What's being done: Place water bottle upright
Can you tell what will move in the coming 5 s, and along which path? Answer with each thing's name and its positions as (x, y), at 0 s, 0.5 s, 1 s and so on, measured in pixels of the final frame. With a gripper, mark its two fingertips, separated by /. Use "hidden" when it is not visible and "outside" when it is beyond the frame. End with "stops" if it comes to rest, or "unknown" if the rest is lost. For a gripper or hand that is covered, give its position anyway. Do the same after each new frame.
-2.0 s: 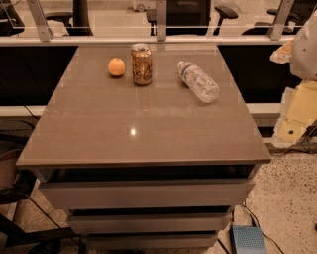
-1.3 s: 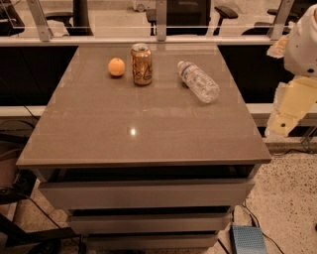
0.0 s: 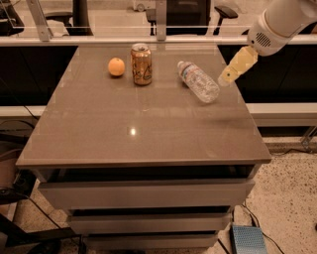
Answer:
clear plastic water bottle: (199, 82) (199, 82) (199, 82) (199, 82) (199, 82) (199, 82) (199, 82) (202, 81) (206, 76) (209, 71) (212, 65)
robot gripper with yellow fingers: (222, 82)/(251, 34) (213, 79)/(243, 35) (199, 75)/(232, 37) (183, 71)/(220, 38) (174, 72)/(213, 46) (168, 76)/(210, 57) (169, 79)/(213, 62) (177, 81)/(206, 68) (184, 75)/(203, 64) (188, 67)/(205, 57) (192, 58)/(207, 48)

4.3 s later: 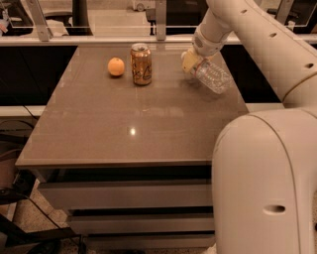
clear plastic water bottle: (208, 73) (211, 67) (214, 62) (216, 56) (213, 51) (211, 56) (211, 61) (212, 65) (213, 66) stops
robot gripper with yellow fingers: (186, 70)/(204, 60) (190, 61)/(206, 51) (194, 51)/(208, 42) (198, 43)/(210, 35) (200, 38)/(212, 31) (198, 45)/(213, 37) (199, 52)/(214, 42) (200, 57)/(217, 46) (203, 59)/(219, 47) stops

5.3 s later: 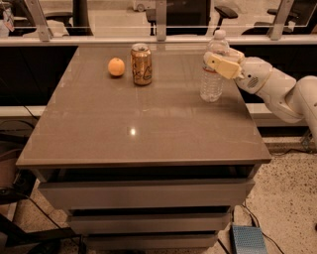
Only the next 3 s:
robot gripper with yellow fingers: (205, 58)/(221, 49) (204, 60)/(223, 50) (205, 66)/(225, 51) (207, 76)/(229, 53) (215, 81)/(238, 54) (229, 85)/(254, 57) (251, 92)/(280, 63)

